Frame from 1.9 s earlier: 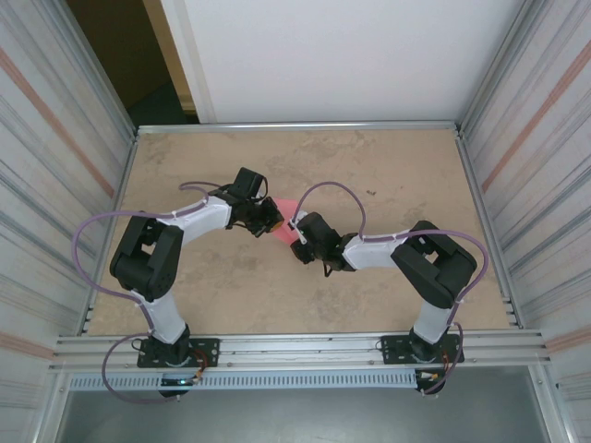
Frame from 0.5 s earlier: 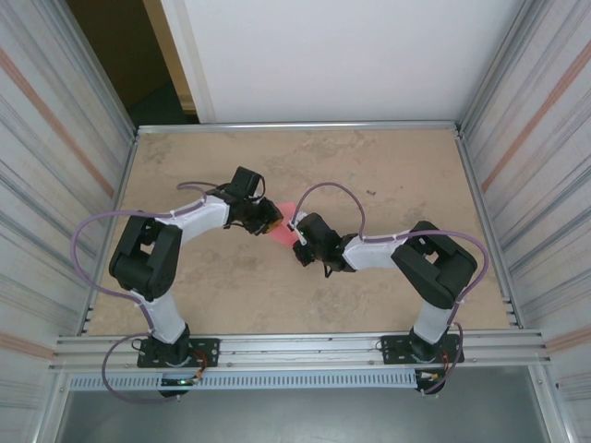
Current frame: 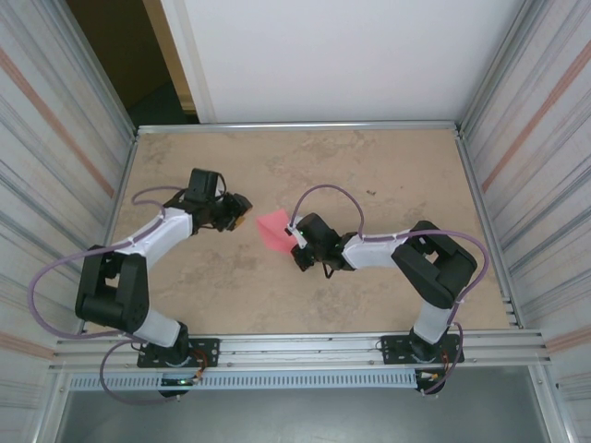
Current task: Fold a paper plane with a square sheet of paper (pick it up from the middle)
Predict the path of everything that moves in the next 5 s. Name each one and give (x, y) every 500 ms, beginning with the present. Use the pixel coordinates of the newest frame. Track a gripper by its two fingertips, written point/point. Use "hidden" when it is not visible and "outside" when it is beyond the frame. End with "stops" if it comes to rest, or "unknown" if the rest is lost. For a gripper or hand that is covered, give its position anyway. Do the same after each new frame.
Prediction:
robot's left gripper: (245, 217)/(251, 209) (249, 239)/(254, 233) (275, 239)/(281, 234) (279, 241)/(286, 236) (279, 241)/(287, 235) (278, 242)/(290, 235) (277, 245)/(293, 237) (278, 242)/(295, 234) (279, 227)/(296, 219) (287, 230)/(292, 227) (294, 232)/(296, 230)

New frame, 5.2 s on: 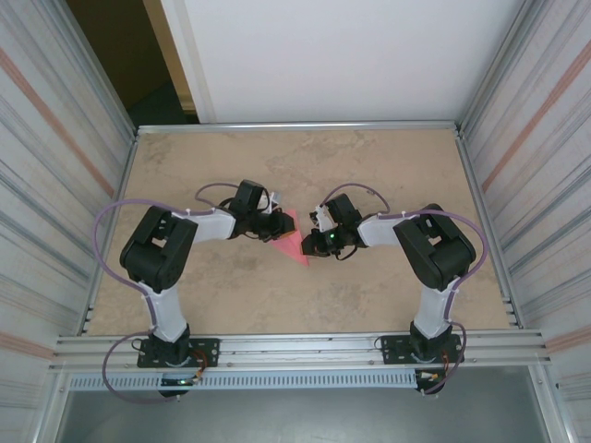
robot's left gripper: (294, 231)/(297, 229) (295, 231)/(297, 230) (295, 231)/(297, 230) (295, 231)/(297, 230) (295, 231)/(297, 230) (295, 232)/(297, 231) (295, 232)/(297, 231) (295, 232)/(297, 231) (295, 232)/(296, 231) (291, 225)/(293, 223) (277, 234)/(279, 233)
robot's right gripper: (300, 252)/(302, 252) (299, 252)/(302, 252) (300, 252)/(302, 252) (299, 252)/(303, 253) (306, 261)/(309, 262) (309, 250)/(315, 251) (301, 243)/(307, 245) (297, 245)/(302, 247) (295, 244)/(298, 245) stops

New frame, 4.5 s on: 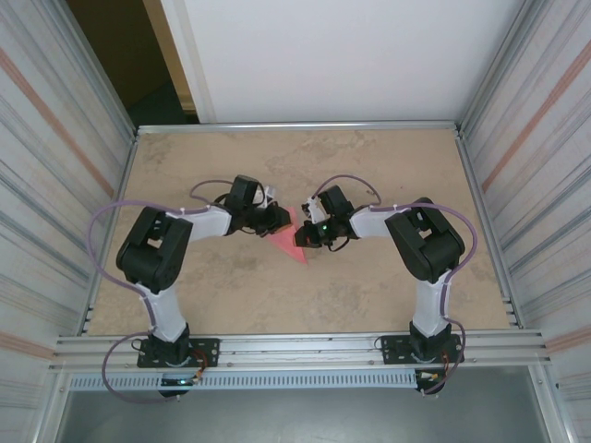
robot's left gripper: (291, 224)/(293, 223) (277, 235)/(279, 233) (278, 248)/(279, 247) (278, 248)/(280, 247) (278, 246)/(280, 245) (281, 239)/(287, 235) (284, 240)/(293, 235) stops
robot's right gripper: (294, 243)/(294, 243) (294, 246)/(294, 246) (292, 249)/(294, 249) (293, 249)/(294, 249) (294, 249)/(295, 249) (295, 249)/(296, 249) (296, 249)/(296, 249) (295, 248)/(297, 249) (300, 249)/(304, 251) (300, 251)/(303, 251) (298, 256)/(300, 256)

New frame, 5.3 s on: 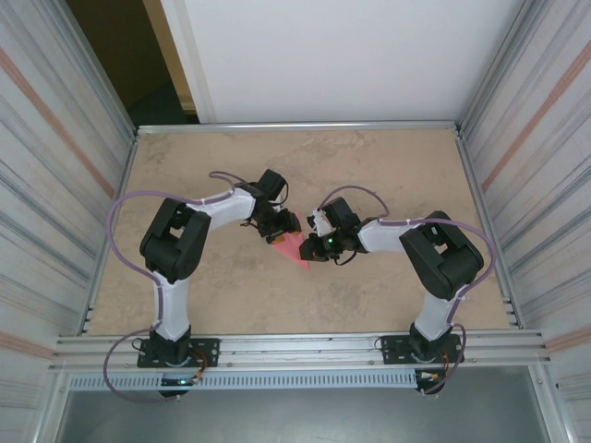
robot's left gripper: (282, 243)/(295, 238) (282, 243)/(295, 238) (282, 243)/(295, 238) (282, 237)/(295, 232) (285, 225)/(289, 223) (297, 232)/(299, 231) (299, 237)/(300, 236) (294, 236)/(296, 235) stops
robot's right gripper: (298, 256)/(301, 256) (299, 257)/(301, 257) (299, 258)/(301, 258) (300, 258)/(302, 259) (300, 259)/(302, 259) (300, 259)/(302, 259) (300, 259)/(302, 259) (300, 259)/(302, 259) (300, 259)/(302, 259) (304, 237)/(307, 237) (295, 251)/(296, 251)

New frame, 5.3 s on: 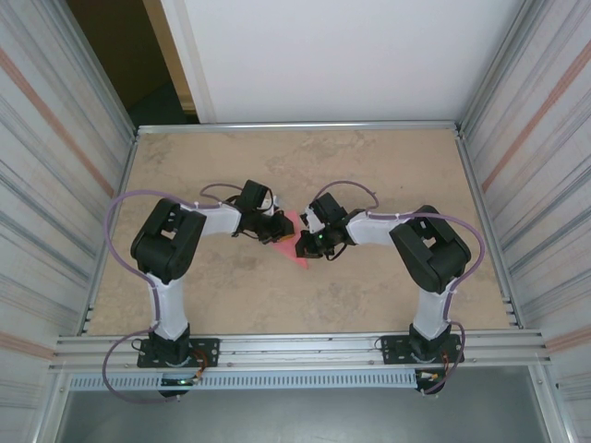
robot's left gripper: (292, 235)/(294, 234) (290, 234)/(293, 233) (290, 235)/(293, 233) (290, 234)/(293, 233) (290, 234)/(293, 233) (292, 229)/(293, 229) (294, 241)/(294, 241) (294, 243)/(294, 243) (281, 229)/(283, 228) (258, 209)/(260, 208) (247, 209)/(257, 200)
robot's right gripper: (297, 254)/(297, 254) (298, 256)/(299, 256) (308, 266)/(309, 266) (302, 250)/(303, 250) (296, 251)/(297, 251) (298, 251)/(298, 251) (298, 251)/(298, 251) (298, 252)/(298, 252) (300, 251)/(301, 251) (301, 251)/(301, 251) (299, 219)/(308, 221)

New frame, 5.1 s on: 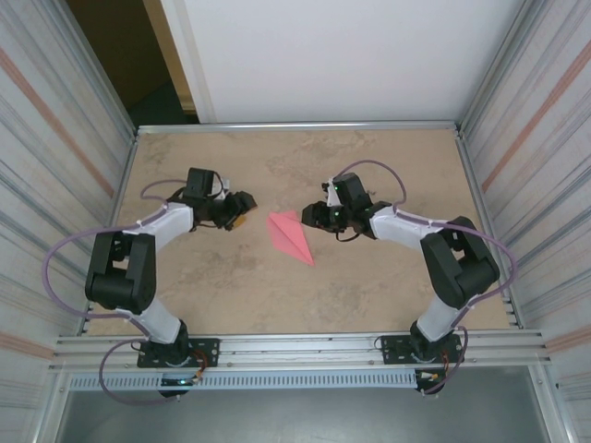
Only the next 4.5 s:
pink folded paper plane: (289, 235) (289, 235) (288, 234) (288, 188) (284, 174) (286, 171) (289, 169) (277, 174) (265, 179) (258, 182)
robot's left gripper: (246, 217)/(256, 207) (245, 225)/(256, 212) (246, 224)/(257, 211) (265, 205)/(277, 195) (286, 189)/(292, 186) (291, 178)/(293, 177) (292, 181)/(293, 180) (271, 194)/(272, 194) (252, 205)/(253, 206) (263, 213)/(264, 214)
robot's right gripper: (301, 219)/(311, 221) (297, 228)/(302, 229) (296, 228)/(297, 229) (295, 186)/(296, 186) (295, 169)/(295, 169) (298, 165)/(299, 165) (306, 166)/(312, 172) (336, 184)/(351, 188) (350, 188)/(366, 193) (356, 191)/(372, 196)

